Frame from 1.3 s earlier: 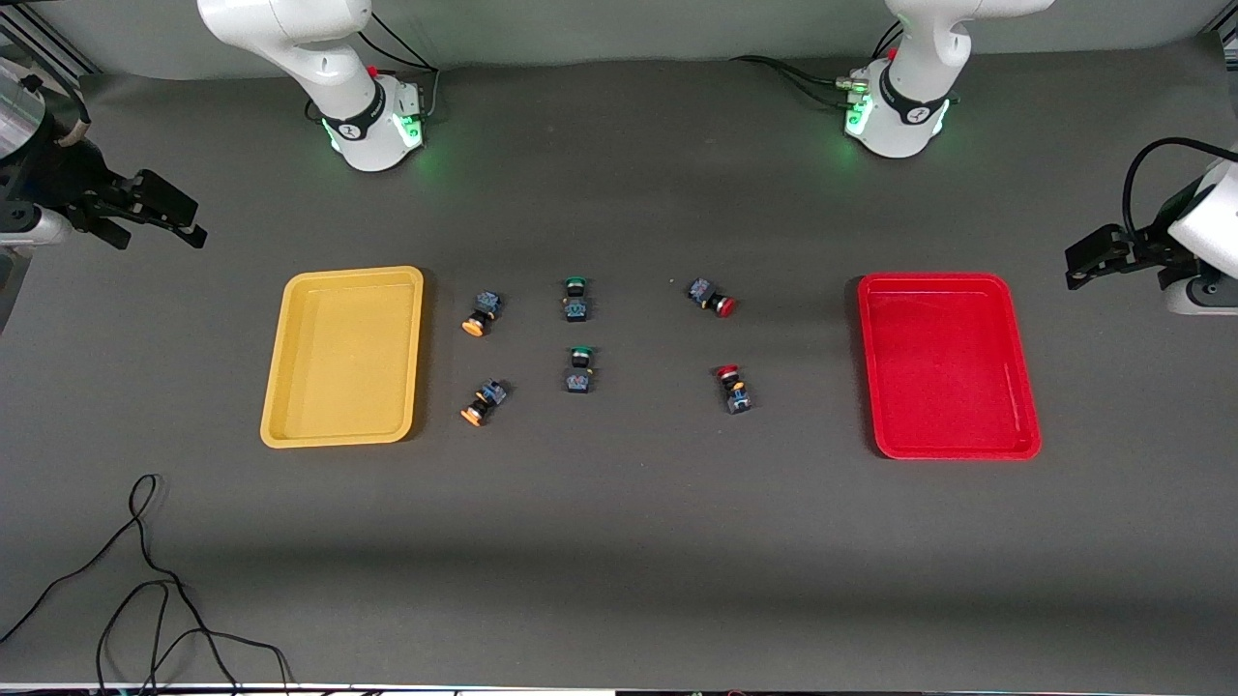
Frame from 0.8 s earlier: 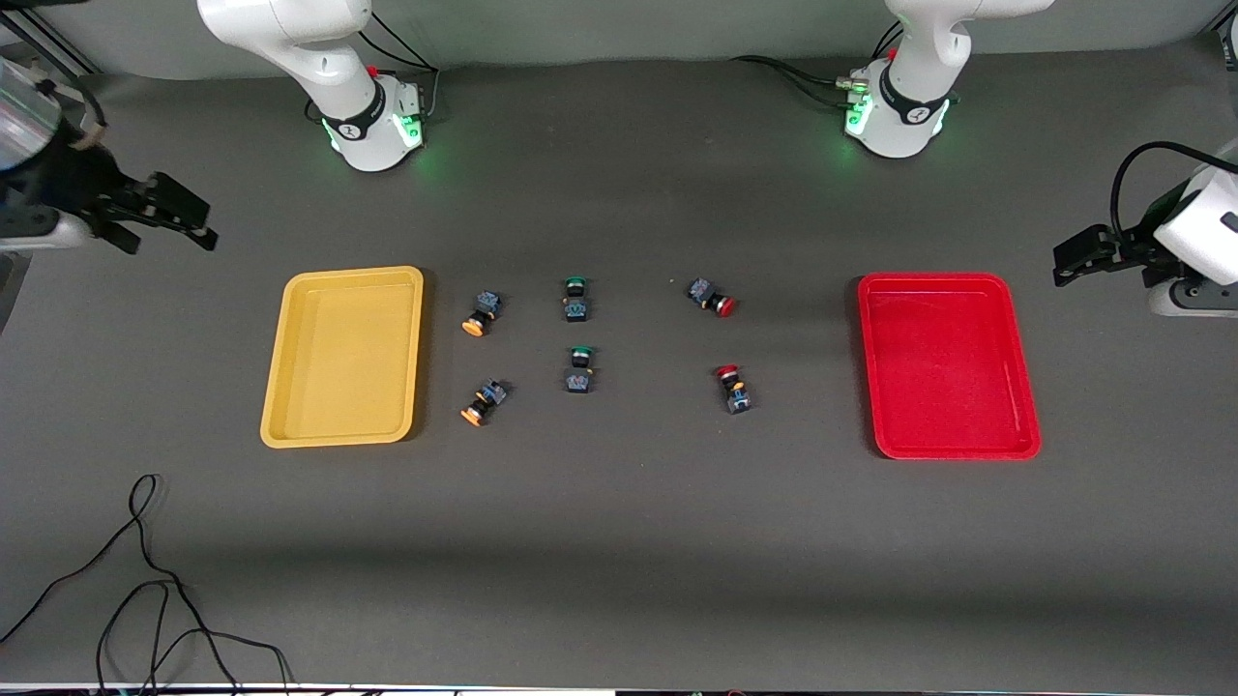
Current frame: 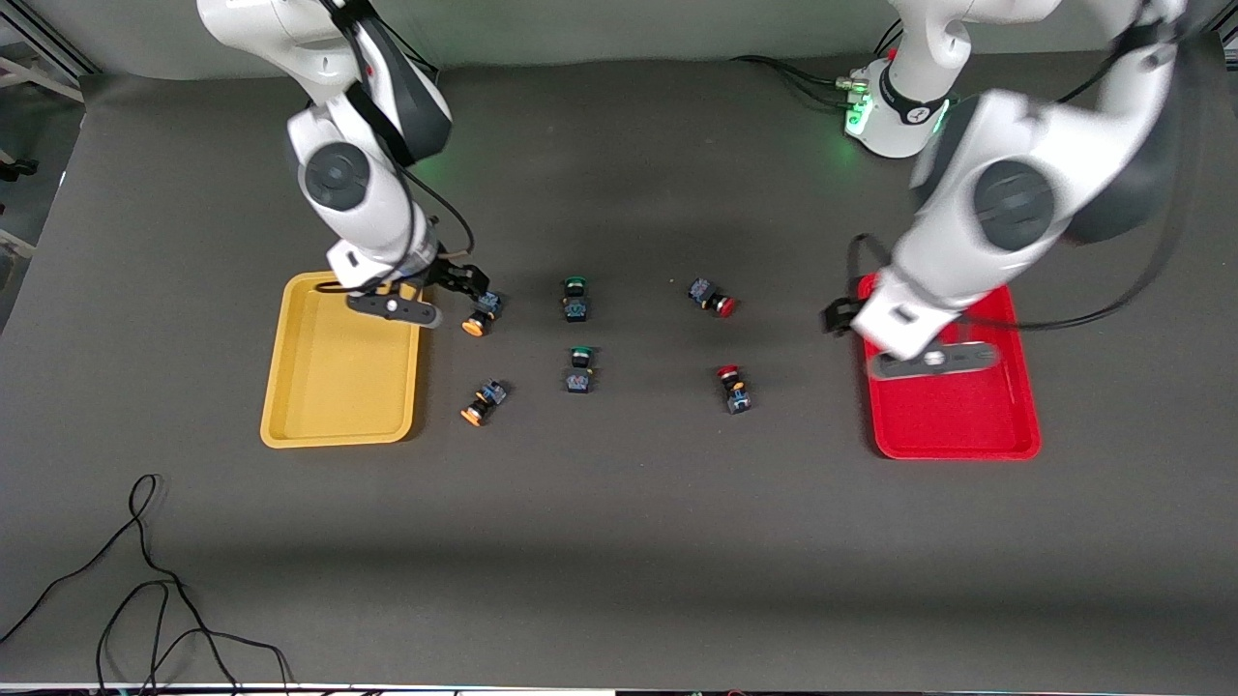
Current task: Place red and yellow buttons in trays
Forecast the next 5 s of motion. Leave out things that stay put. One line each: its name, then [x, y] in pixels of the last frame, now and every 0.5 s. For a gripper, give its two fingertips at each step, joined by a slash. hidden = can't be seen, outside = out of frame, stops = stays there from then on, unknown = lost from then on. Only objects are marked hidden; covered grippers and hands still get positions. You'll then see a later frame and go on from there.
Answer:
yellow push button: [482, 313] [482, 313] [482, 313] [484, 316] [454, 310] [363, 309] [349, 321] [355, 326] [356, 327] hidden hidden
red push button: [712, 298] [712, 298] [712, 298] [712, 298] [731, 298] [837, 306] [925, 321] stops
robot's left gripper: [849, 329]/[917, 322] [739, 315]/[786, 289] [698, 311]/[731, 278] [693, 300]/[716, 278] [704, 297]/[720, 283] [828, 312]/[848, 300] [911, 320]/[931, 313] [905, 327]/[939, 317] [788, 347]/[836, 323] [726, 402]/[769, 375] [715, 408]/[757, 387]
robot's right gripper: [419, 286]/[472, 295] [457, 297]/[502, 310] [470, 303]/[510, 316] [482, 312]/[504, 320] [465, 309]/[485, 316] [353, 300]/[374, 308] [344, 318]/[363, 325] [335, 322]/[373, 334] [337, 360]/[384, 376] [452, 386]/[494, 411] [465, 387]/[499, 409]

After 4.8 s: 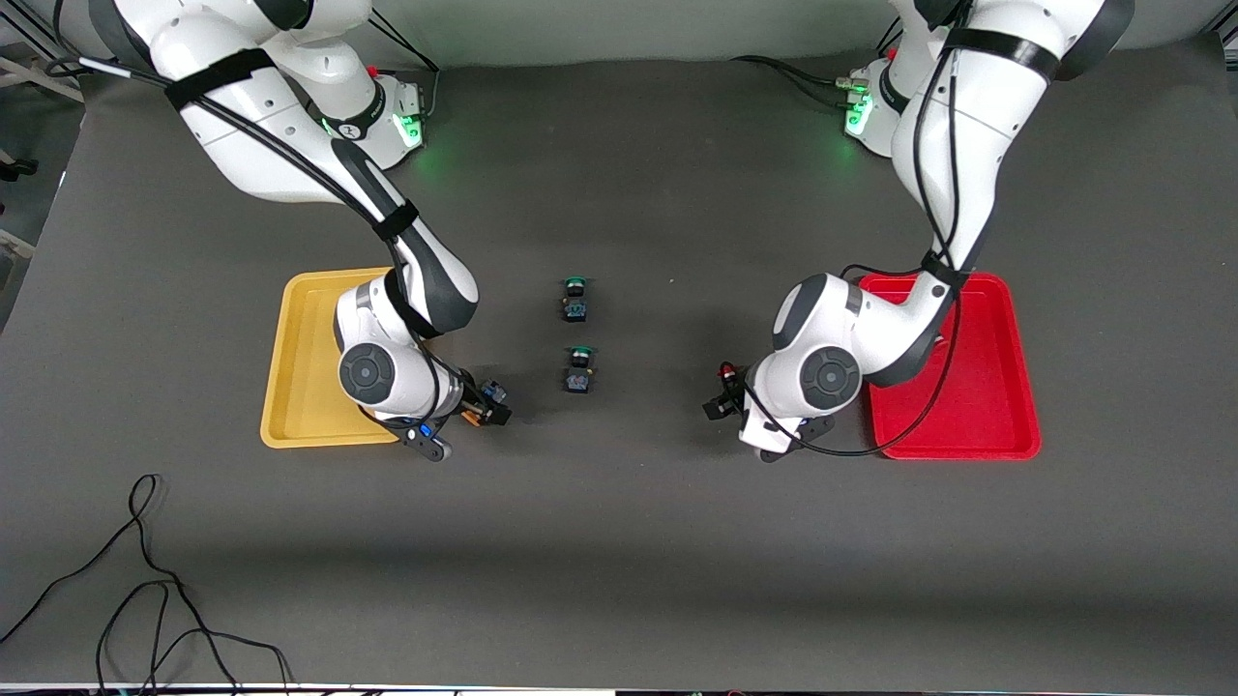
yellow push button: [484, 402] [479, 402] [428, 385] [339, 381] [358, 381] stops
red push button: [733, 389] [731, 389] [764, 379] [895, 370] [963, 387] stops
robot's left gripper: [716, 405]/[759, 382] [718, 400]/[743, 388] [756, 388]/[773, 380] [887, 371]/[905, 365] [952, 390]/[970, 387] [934, 378]/[989, 370] [936, 322]/[1004, 311] [1017, 292]/[1095, 286] [1027, 289]/[1107, 284] stops
robot's right gripper: [463, 385]/[502, 411] [470, 395]/[489, 407] [420, 381]/[435, 390] [329, 380]/[343, 386] [333, 379]/[362, 391] [236, 340]/[285, 354] [119, 249]/[183, 247] [151, 265]/[215, 264] [142, 262]/[207, 260] [137, 262]/[208, 259] [132, 261]/[204, 258]

